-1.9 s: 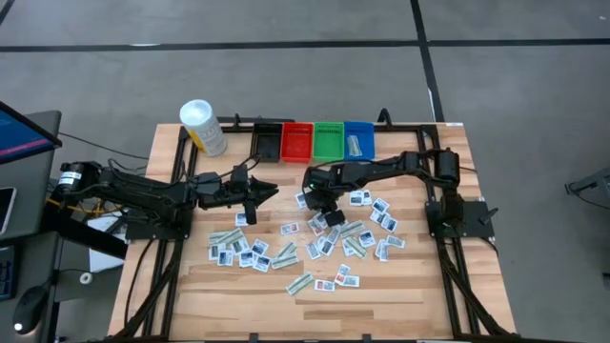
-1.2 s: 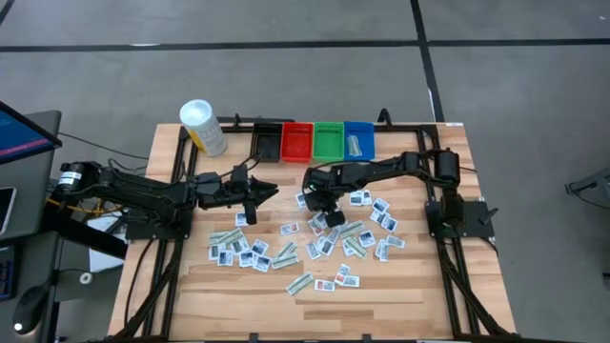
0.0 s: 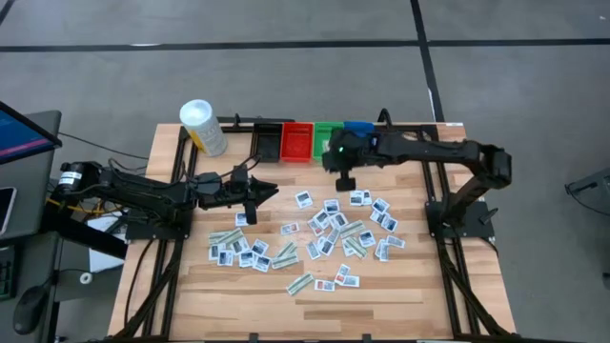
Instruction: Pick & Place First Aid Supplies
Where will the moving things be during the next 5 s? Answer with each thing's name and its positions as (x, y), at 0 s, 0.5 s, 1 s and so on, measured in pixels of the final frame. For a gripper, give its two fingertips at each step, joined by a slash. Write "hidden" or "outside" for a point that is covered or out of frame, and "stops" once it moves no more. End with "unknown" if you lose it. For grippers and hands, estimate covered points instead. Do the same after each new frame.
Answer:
robot's right gripper: (329, 160)/(329, 160) (350, 145)/(350, 145) (352, 147)/(352, 147) (351, 148)/(351, 146) (352, 151)/(353, 146) (351, 175)/(350, 169) (368, 222)/(366, 216) (369, 249)/(366, 243) (365, 255)/(362, 250) stops

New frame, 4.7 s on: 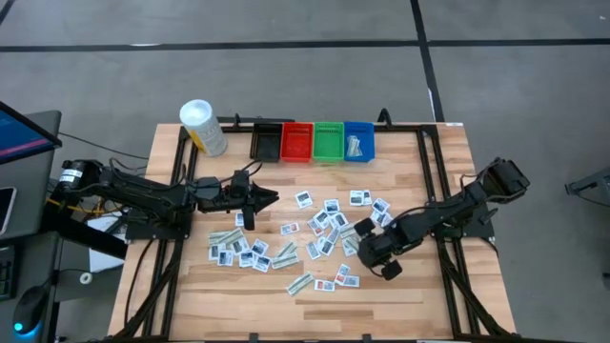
wrapped adhesive bandage: (356, 247) (356, 247) (356, 247) (356, 243) (356, 237) (356, 219) (357, 182) (358, 145) (358, 139) (360, 142) (361, 144)
robot's left gripper: (278, 194)/(279, 198) (278, 194)/(279, 198) (278, 194)/(279, 198) (278, 194)/(279, 198) (278, 194)/(279, 198) (278, 194)/(279, 198) (278, 192)/(279, 196) (274, 175)/(276, 179) (272, 160)/(274, 163) stops
robot's right gripper: (367, 256)/(364, 251) (367, 256)/(364, 251) (369, 257)/(368, 255) (366, 253)/(366, 252) (363, 240)/(363, 240) (357, 223)/(357, 223) (355, 182)/(355, 182) (359, 144)/(359, 144) (360, 142)/(360, 142) (361, 152)/(361, 152) (360, 151)/(360, 151)

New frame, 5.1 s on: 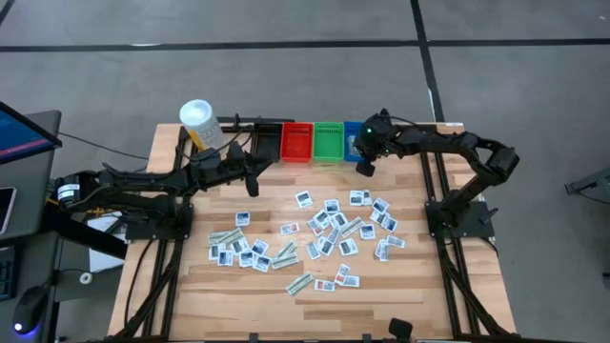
robot's left gripper: (271, 159)/(273, 162) (271, 158)/(273, 162) (271, 159)/(273, 163) (272, 161)/(274, 164) (275, 200)/(275, 204) (273, 220)/(272, 224) stops
robot's right gripper: (359, 151)/(360, 151) (357, 154)/(360, 147) (351, 137)/(354, 131) (345, 152)/(345, 145) (343, 188)/(343, 181) (343, 221)/(344, 213) (346, 239)/(349, 233) (343, 240)/(345, 235) (343, 237)/(346, 232) (344, 237)/(346, 234) (346, 237)/(346, 237)

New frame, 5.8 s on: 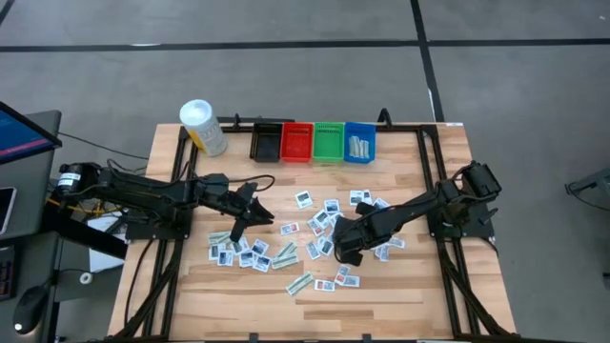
robot's left gripper: (274, 219)/(273, 223) (274, 219)/(273, 223) (275, 209)/(275, 214) (275, 192)/(276, 195) (273, 181)/(274, 184) (273, 178)/(274, 181) (273, 178)/(274, 181) (273, 178)/(274, 182) (273, 181)/(274, 185) (274, 194)/(274, 198) (274, 205)/(274, 209)
robot's right gripper: (351, 233)/(351, 233) (342, 225)/(342, 225) (332, 195)/(332, 195) (340, 158)/(340, 158) (352, 143)/(352, 143) (354, 142)/(354, 142) (354, 143)/(354, 142) (354, 145)/(354, 142) (347, 154)/(347, 150) (337, 169)/(337, 165) (338, 170)/(339, 166)

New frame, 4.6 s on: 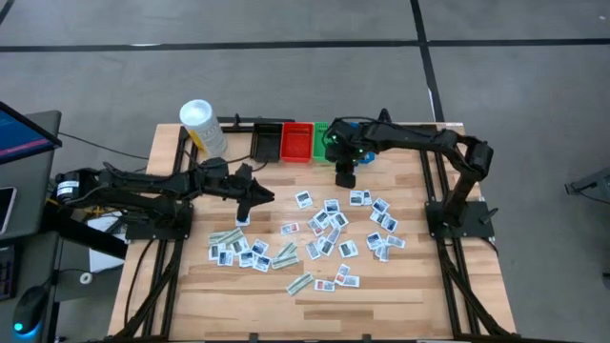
robot's left gripper: (274, 197)/(274, 200) (274, 206)/(274, 209) (274, 207)/(274, 210) (268, 226)/(266, 230) (264, 237)/(261, 244) (269, 248)/(263, 258) (275, 256)/(268, 263) (277, 261)/(270, 268) stops
robot's right gripper: (336, 171)/(337, 168) (339, 168)/(340, 164) (359, 189)/(360, 186) (356, 206)/(357, 203) (352, 218)/(353, 215) (352, 222)/(353, 219) stops

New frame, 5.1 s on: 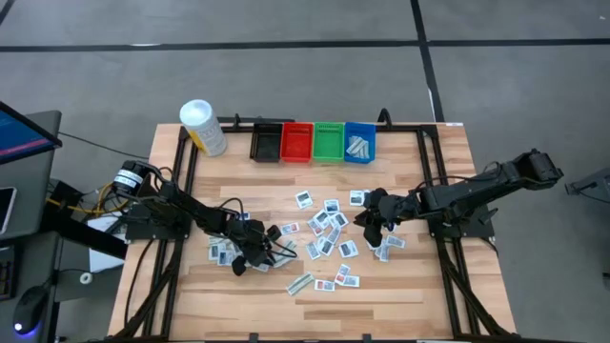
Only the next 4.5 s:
wrapped adhesive bandage: (284, 258) (286, 255) (290, 243) (293, 221) (296, 202) (300, 182) (300, 178) (300, 178) (301, 176) (301, 173)
robot's left gripper: (276, 264)/(274, 266) (277, 263)/(277, 263) (282, 251)/(282, 252) (289, 220)/(289, 220) (295, 188)/(295, 189) (295, 188)/(295, 189) (295, 189)/(295, 190) (295, 189)/(295, 190) (295, 189)/(295, 190) (294, 184)/(294, 185)
robot's right gripper: (354, 223)/(355, 219) (354, 222)/(355, 219) (350, 223)/(351, 220) (341, 213)/(342, 210) (338, 182)/(339, 182) (334, 170)/(336, 171) (307, 170)/(311, 172) (293, 175)/(298, 177) stops

